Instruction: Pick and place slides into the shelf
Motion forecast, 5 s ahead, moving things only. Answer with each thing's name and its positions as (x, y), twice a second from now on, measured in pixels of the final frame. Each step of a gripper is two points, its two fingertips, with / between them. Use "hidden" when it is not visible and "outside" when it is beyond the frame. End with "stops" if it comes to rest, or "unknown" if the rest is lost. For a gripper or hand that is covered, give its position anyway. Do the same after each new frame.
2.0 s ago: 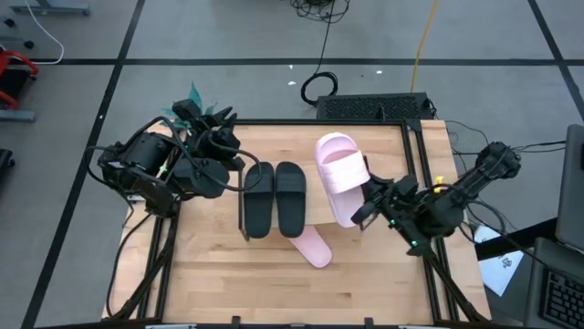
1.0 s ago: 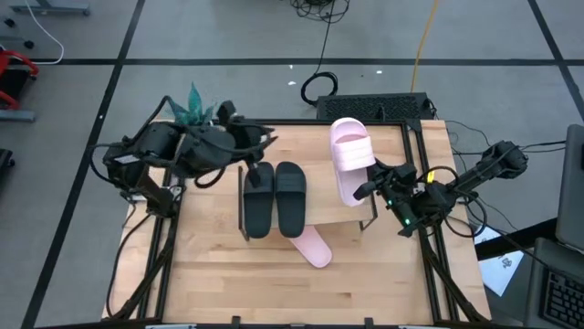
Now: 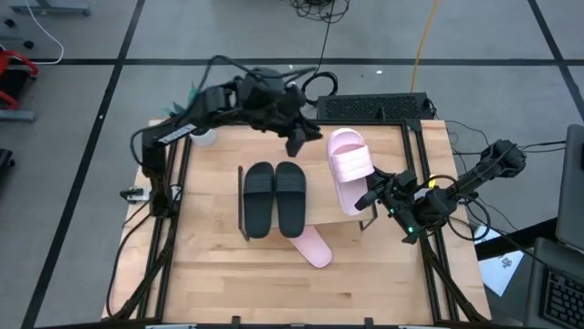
pink slide sandal: (350, 170) (352, 170) (351, 170) (350, 170) (350, 169) (348, 164) (346, 159) (348, 166) (351, 172) (352, 179) (352, 184)
robot's left gripper: (320, 129)/(322, 135) (329, 128)/(333, 139) (326, 124)/(330, 135) (327, 128)/(331, 138) (335, 134)/(339, 144) (336, 141)/(336, 142) (324, 125)/(324, 125) (331, 145)/(331, 145) (342, 149)/(343, 149) (343, 155)/(344, 155) (344, 157)/(344, 157)
robot's right gripper: (364, 163)/(365, 163) (364, 163)/(365, 163) (364, 163)/(364, 163) (364, 163)/(365, 163) (365, 162)/(365, 162) (363, 165)/(366, 163) (366, 187)/(373, 180) (389, 163)/(395, 156) (394, 156)/(401, 149) (399, 151)/(405, 144) (399, 151)/(405, 144)

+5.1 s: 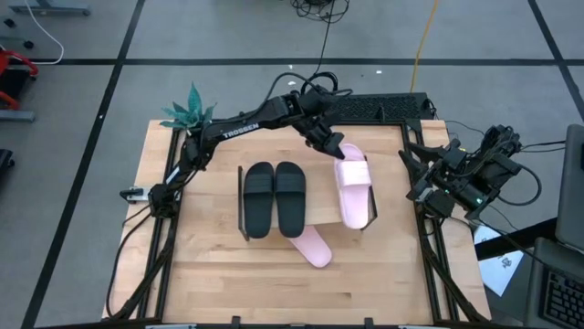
pink slide sandal: (352, 186) (353, 191) (353, 197) stops
robot's left gripper: (343, 158)/(344, 158) (340, 167)/(340, 167) (343, 170)/(344, 170) (345, 170)/(346, 170) (345, 167)/(348, 169) (344, 166)/(349, 169) (342, 163)/(349, 167) (340, 159)/(348, 164) (338, 151)/(346, 155) (339, 156)/(348, 159) (341, 162)/(350, 166)

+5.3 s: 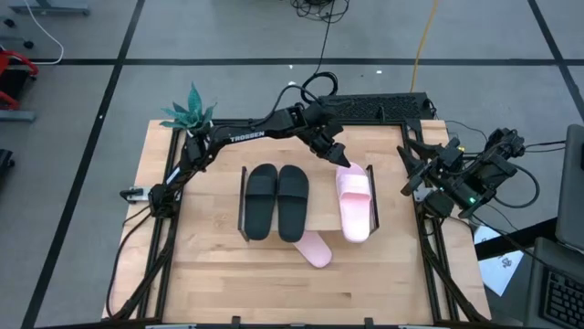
robot's left gripper: (341, 162)/(350, 166) (346, 127)/(352, 128) (278, 100)/(284, 108) (228, 140)/(238, 153) (266, 237)/(277, 258) outside outside (309, 283)/(325, 294) (312, 276)/(328, 289) (316, 272)/(330, 288) (325, 283)/(332, 294)
robot's right gripper: (397, 146)/(405, 140) (395, 149)/(403, 142) (387, 180)/(392, 171) (383, 221)/(385, 211) (399, 216)/(401, 205) (414, 230)/(414, 218) (421, 236)/(419, 224) stops

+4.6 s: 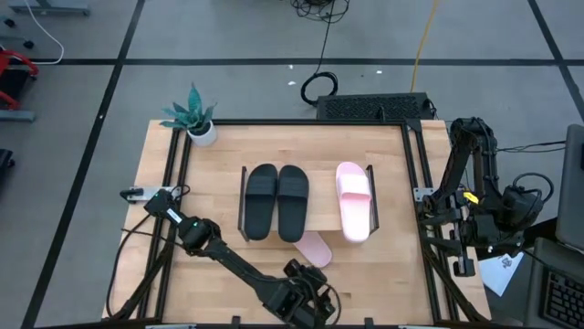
robot's left gripper: (319, 272)/(331, 287) (329, 289)/(336, 299) (328, 308)/(335, 316) (333, 306)/(340, 314) (339, 284)/(347, 291) (368, 298)/(374, 305) (334, 306)/(340, 313) (311, 308)/(317, 315) (304, 317)/(311, 326) (303, 318)/(310, 327) (302, 321)/outside
robot's right gripper: (420, 237)/(419, 224) (420, 237)/(419, 224) (420, 237)/(419, 224) (420, 237)/(419, 224) (420, 237)/(419, 224) (432, 250)/(430, 237) (440, 272)/(436, 258) (416, 298)/(412, 285) (373, 310)/(369, 299) (349, 315)/(347, 305) (333, 316)/(331, 305)

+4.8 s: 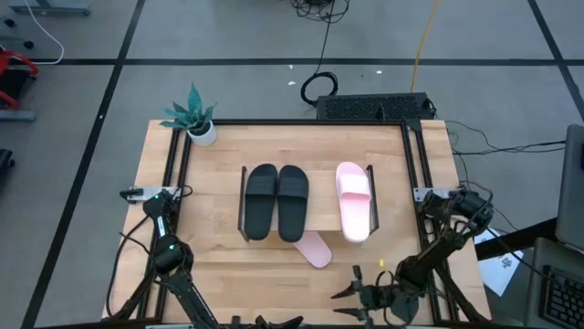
robot's left gripper: (303, 319)/(309, 327) (295, 317)/outside (248, 308)/(255, 324) (255, 303)/(262, 318) (256, 278)/(264, 293) (224, 211)/(233, 227) (208, 216)/(217, 233) (179, 202)/(186, 221) (165, 203)/(171, 222) stops
robot's right gripper: (333, 311)/(331, 300) (344, 301)/(344, 292) (332, 286)/(333, 278) (342, 291)/(342, 284) (341, 275)/(343, 269) (334, 269)/(337, 265) (337, 269)/(340, 266) (329, 268)/(331, 266) (326, 277)/(327, 276) (321, 273)/(322, 273) (319, 276)/(320, 276)

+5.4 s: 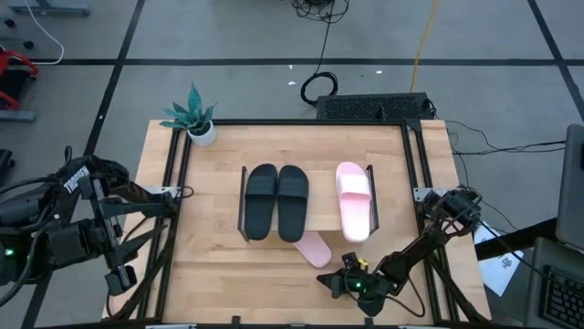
pink slide sandal: (304, 239) (304, 239) (304, 239) (304, 239) (304, 239) (304, 239) (303, 239) (302, 239) (297, 246) (294, 256) (297, 261)
robot's left gripper: (163, 205)/(169, 225) (158, 211)/(163, 232) (156, 213)/(162, 233) (157, 213)/(162, 233) (155, 215)/(160, 235) stops
robot's right gripper: (316, 277)/(318, 276) (318, 282)/(321, 281) (330, 282)/(335, 284) (328, 268)/(334, 269) (327, 257)/(333, 259) (327, 254)/(334, 256) (328, 252)/(334, 253) (329, 252)/(334, 253) (332, 256)/(332, 257) (336, 268)/(336, 268) (339, 286)/(339, 286)

